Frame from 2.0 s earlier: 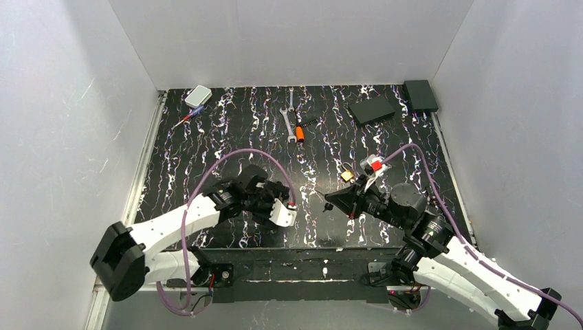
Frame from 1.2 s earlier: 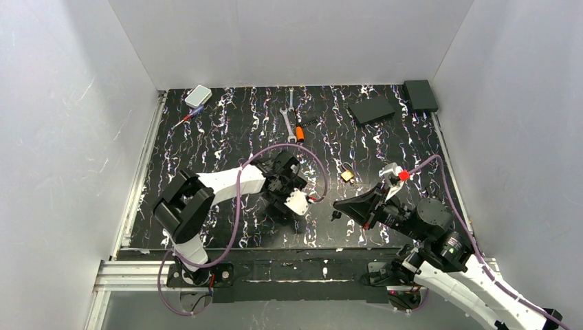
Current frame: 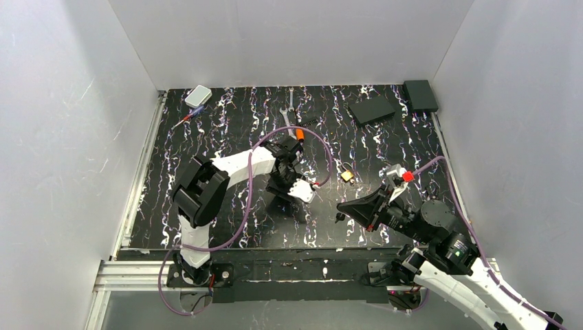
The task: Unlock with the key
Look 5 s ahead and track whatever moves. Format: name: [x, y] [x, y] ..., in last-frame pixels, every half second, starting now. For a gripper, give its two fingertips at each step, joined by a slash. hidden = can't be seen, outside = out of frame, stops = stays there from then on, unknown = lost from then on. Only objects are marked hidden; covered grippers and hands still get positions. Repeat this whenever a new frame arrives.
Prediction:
orange and black padlock: hidden hidden [294, 195] [292, 203] [291, 212] [293, 217] [295, 222] stops
black-headed key on a ring: [339, 212] [339, 211] [343, 204] [339, 196] [335, 193] [333, 199] [331, 205] [327, 212] [322, 217] hidden hidden
left gripper: [283, 200]/[275, 198] [291, 194]/[284, 198] [295, 193]/[289, 202] [294, 198]/[289, 212] [293, 206]/[288, 221] [295, 211]/[290, 226] [298, 217]/[292, 232] stops
right gripper: [337, 205]/[338, 208] [337, 204]/[338, 207] [341, 198]/[342, 200] [339, 190]/[340, 193] [334, 188]/[335, 191] [333, 194]/[334, 198] [332, 201]/[332, 205] [329, 209]/[329, 213] [321, 216]/[321, 220] [309, 223]/[310, 227] [308, 223]/[309, 227]

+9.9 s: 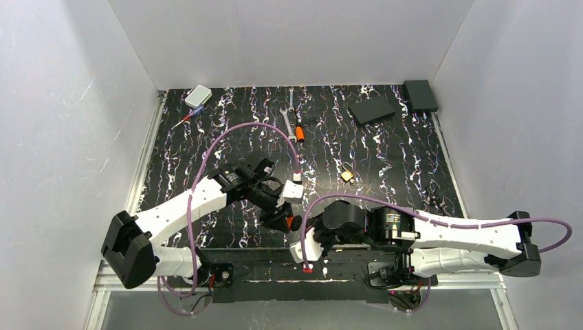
black-headed key on a ring: hidden hidden [302, 222] [303, 222] [303, 231] [303, 233] [302, 236] [300, 235] [302, 239] stops
right gripper: [303, 226]/[302, 230] [303, 224]/[302, 227] [302, 222]/[301, 225] [303, 221]/[302, 224] [303, 229]/[302, 232] [303, 232]/[302, 235] [302, 234]/[300, 237] [300, 234]/[298, 237] [301, 237]/[299, 240] stops

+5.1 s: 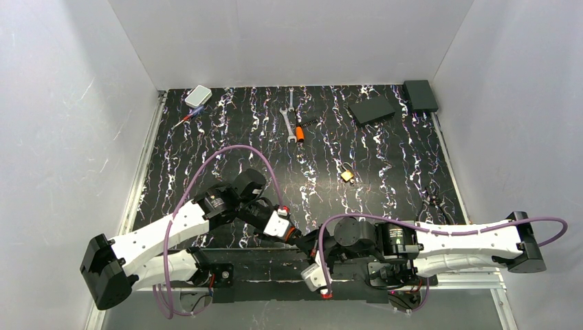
orange and black padlock: [289, 232] [288, 235] [286, 236] [291, 234] [294, 232] [297, 229] [297, 224] [298, 220] stops
black-headed key on a ring: [300, 241] [300, 243] [298, 243] hidden hidden [312, 233] [310, 228] [312, 225] [312, 224] [313, 225] [307, 223]
left gripper: [291, 224]/[283, 239] [290, 227]/[282, 242] [289, 228]/[281, 242] [296, 225]/[285, 240] [298, 222]/[288, 237] [299, 219]/[290, 235] [298, 215]/[291, 231] [299, 211]/[292, 227] stops
right gripper: [299, 239]/[297, 242] [299, 241]/[297, 244] [297, 241]/[295, 245] [297, 233]/[295, 239] [304, 232]/[302, 237] [310, 231]/[309, 235] [310, 226]/[309, 231] [313, 223]/[311, 232] [315, 223]/[312, 229] [316, 224]/[314, 230] [309, 221]/[306, 228]

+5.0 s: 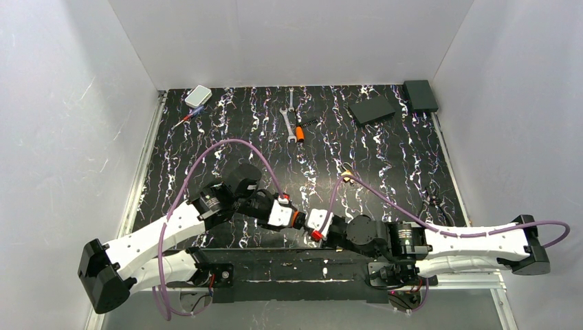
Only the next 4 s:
orange and black padlock: [294, 219] [296, 217] [296, 215] [296, 214] [295, 212] [294, 212] [296, 212] [311, 200] [325, 182]
black-headed key on a ring: [307, 223] [310, 222] [309, 220] [309, 218] [309, 218] [308, 218] [310, 219] [323, 212] [333, 199]
left gripper: [295, 211]/[291, 226] [296, 209]/[291, 224] [296, 207]/[291, 222] [295, 205]/[291, 221] [294, 204]/[291, 221] [293, 204]/[291, 221] [294, 198]/[292, 220] [294, 173]/[298, 200] [288, 154]/[302, 169]
right gripper: [309, 222]/[306, 228] [317, 219]/[307, 232] [321, 204]/[305, 225] [312, 202]/[300, 213] [303, 197]/[298, 205] [300, 202]/[297, 211] [300, 207]/[299, 216] [315, 199]/[313, 205] [331, 184]/[327, 189]

